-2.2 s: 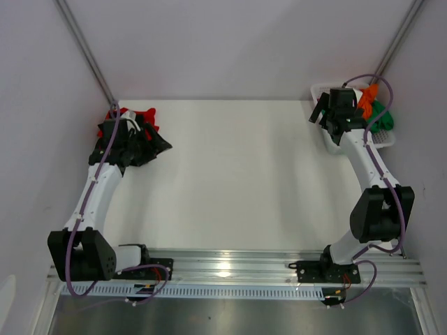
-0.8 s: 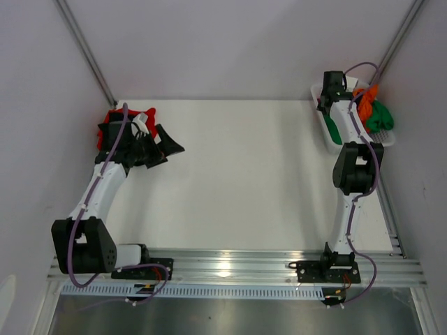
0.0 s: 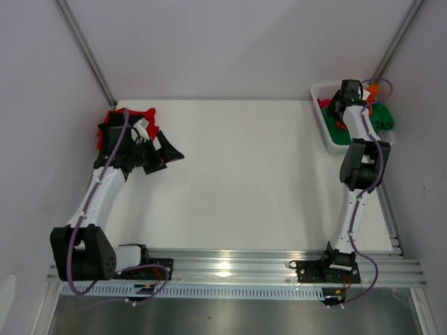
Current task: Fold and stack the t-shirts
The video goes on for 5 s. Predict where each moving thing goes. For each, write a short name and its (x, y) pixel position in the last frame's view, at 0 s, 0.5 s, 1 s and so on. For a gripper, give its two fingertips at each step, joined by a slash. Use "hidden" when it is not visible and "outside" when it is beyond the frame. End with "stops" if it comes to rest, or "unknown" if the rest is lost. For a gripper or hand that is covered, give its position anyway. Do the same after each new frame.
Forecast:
orange t-shirt: (362, 105) (362, 105) (362, 105) (362, 105) (359, 109) (356, 113) (355, 115) (349, 116) (320, 110) (292, 103) (263, 106)
white plastic basket: (351, 117) (351, 117) (351, 117) (351, 117) (350, 122) (349, 126) stops
green t-shirt: (357, 122) (357, 122) (357, 122) (357, 122) (355, 126) (353, 131) stops
robot's left gripper: (167, 165)/(183, 156) (167, 170)/(183, 161) (165, 170)/(182, 160) (162, 172)/(179, 163) (165, 172)/(182, 163) (166, 175)/(182, 166) (165, 176)/(182, 167) (163, 178)/(181, 170) (168, 180)/(184, 171) (171, 179)/(187, 170) (176, 180)/(190, 171)
robot's right gripper: (333, 116)/(350, 126) (330, 113)/(347, 124) (332, 119)/(346, 128) (339, 122)/(339, 122) (343, 119)/(343, 119) (336, 113)/(347, 119) (336, 111)/(350, 120) (339, 121)/(339, 121) (349, 83)/(349, 83) (310, 48)/(310, 48) (296, 24)/(296, 24)

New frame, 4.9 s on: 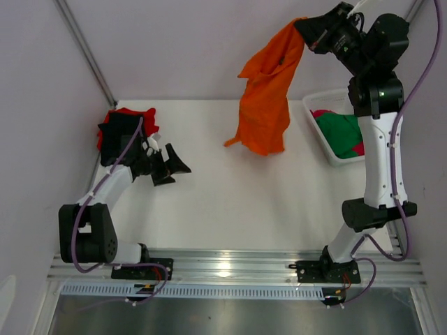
orange t-shirt: (266, 98) (244, 148) (237, 162) (242, 175) (251, 193) stops
robot's left gripper: (176, 180)/(190, 171) (177, 180)/(191, 171) (177, 179)/(191, 170) (175, 180)/(190, 171) (171, 172)/(187, 163) (172, 172)/(187, 164) (173, 173)/(188, 164) (181, 177)/(195, 168) (190, 178)/(205, 170) (187, 183)/(203, 176) (187, 185)/(204, 177)
robot's right gripper: (296, 22)/(296, 22) (258, 75)/(258, 75) (213, 102)/(213, 102) (268, 125)/(268, 125) (266, 149)/(284, 153) (261, 160)/(278, 163) (269, 177)/(286, 181) (278, 196)/(295, 200) (271, 199)/(288, 203) (250, 166)/(266, 167) (252, 156)/(267, 157)

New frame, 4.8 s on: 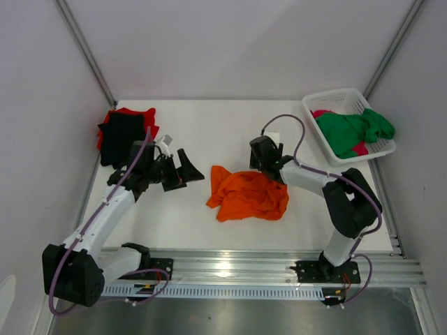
robot's right gripper: (255, 160)/(270, 161) (258, 157)/(274, 159) (267, 175)/(282, 177) (285, 195)/(301, 198) (301, 203)/(317, 209) (283, 164)/(300, 168) (285, 164)/(300, 169) (288, 164)/(301, 172) (299, 170)/(310, 180) (302, 174)/(312, 185) (300, 175)/(309, 185)

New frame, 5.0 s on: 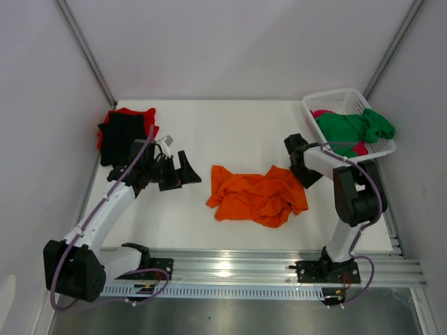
robot's left gripper: (182, 185)/(200, 179) (179, 185)/(198, 180) (182, 186)/(200, 179) (210, 174)/(227, 167) (224, 177)/(240, 172) (213, 161)/(232, 159) (202, 167)/(223, 166) (214, 171)/(232, 169) (210, 173)/(228, 172) (210, 173)/(228, 172) (217, 172)/(217, 172)
robot's right gripper: (300, 175)/(309, 185) (301, 175)/(301, 175) (299, 174)/(299, 174) (298, 174)/(298, 174) (298, 173)/(298, 173) (299, 173)/(299, 173) (301, 172)/(301, 172) (301, 171)/(301, 171) (304, 172)/(304, 172) (305, 172)/(305, 172) (309, 171)/(309, 171)

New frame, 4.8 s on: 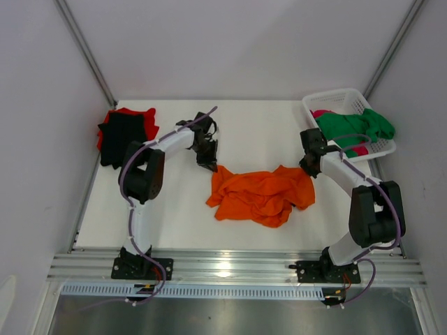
orange t-shirt: (261, 195) (259, 185) (258, 170) (260, 154) (261, 138) (259, 138) (254, 163) (251, 179) stops
robot's left gripper: (217, 171)/(217, 171) (217, 165)/(217, 165) (209, 109)/(209, 109) (177, 86)/(177, 86) (159, 72)/(159, 72) (140, 89)/(140, 89) (175, 109)/(175, 109) (181, 137)/(202, 132) (177, 126)/(199, 121) (184, 134)/(206, 130) (185, 128)/(207, 123)
robot's right gripper: (309, 170)/(309, 170) (311, 161)/(311, 161) (316, 133)/(316, 133) (327, 106)/(327, 106) (354, 66)/(354, 66) (357, 77)/(357, 77) (310, 107)/(310, 107) (290, 123)/(300, 127) (278, 138)/(290, 142) (259, 186)/(269, 187) (245, 192)/(255, 194)

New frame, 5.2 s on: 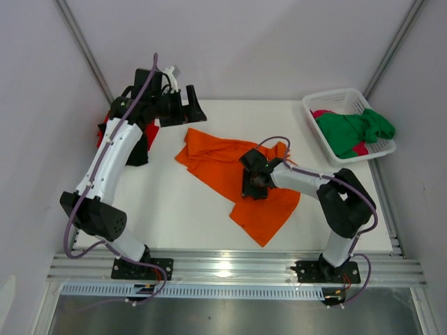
orange t-shirt: (250, 180) (253, 186) (258, 195) stops
robot's left gripper: (184, 122)/(206, 118) (184, 121)/(206, 118) (185, 123)/(207, 119) (188, 175)/(211, 172) (192, 179)/(214, 177) (188, 175)/(210, 174) (187, 174)/(209, 173) (193, 174)/(214, 173) (190, 178)/(211, 177) (201, 178)/(201, 178) (200, 175)/(200, 175)
robot's right gripper: (244, 197)/(253, 199) (253, 209)/(262, 211) (268, 215)/(278, 217) (261, 193)/(272, 195) (261, 185)/(271, 187) (268, 180)/(278, 182) (270, 178)/(280, 181) (275, 175)/(285, 179) (276, 179)/(286, 182) stops

